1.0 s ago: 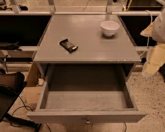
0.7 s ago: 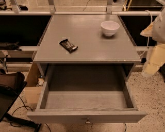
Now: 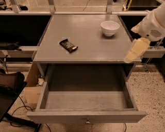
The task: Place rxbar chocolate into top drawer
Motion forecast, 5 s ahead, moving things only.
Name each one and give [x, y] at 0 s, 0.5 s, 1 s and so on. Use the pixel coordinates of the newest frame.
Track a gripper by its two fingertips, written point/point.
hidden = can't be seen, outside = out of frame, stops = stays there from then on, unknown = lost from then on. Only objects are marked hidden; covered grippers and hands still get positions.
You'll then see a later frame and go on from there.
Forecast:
black rxbar chocolate bar: [69, 46] [69, 46] [69, 46] [69, 46] [69, 46] [69, 46] [69, 46] [69, 46] [69, 46] [68, 46] [75, 46]
robot gripper: [127, 61]/[132, 30] [108, 49]/[120, 25] [96, 42]/[111, 21] [89, 44]/[104, 24] [81, 46]/[96, 27] [72, 48]/[87, 30] [65, 49]/[79, 32] [62, 52]/[75, 36] [60, 54]/[73, 39] [63, 50]/[70, 43] [72, 48]/[76, 42]

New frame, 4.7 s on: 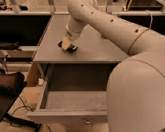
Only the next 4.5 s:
black rxbar chocolate bar: [68, 47] [79, 45] [91, 44] [106, 47] [115, 66] [116, 83] [109, 87] [110, 88] [108, 90] [107, 92]
robot gripper: [64, 49]/[69, 44] [75, 48]/[80, 42] [86, 46]/[91, 40] [100, 49]/[106, 43] [110, 68]/[115, 61] [110, 85]/[115, 79] [105, 88]/[110, 84] [105, 89]/[110, 84] [103, 90]/[110, 83] [100, 91]/[111, 80]

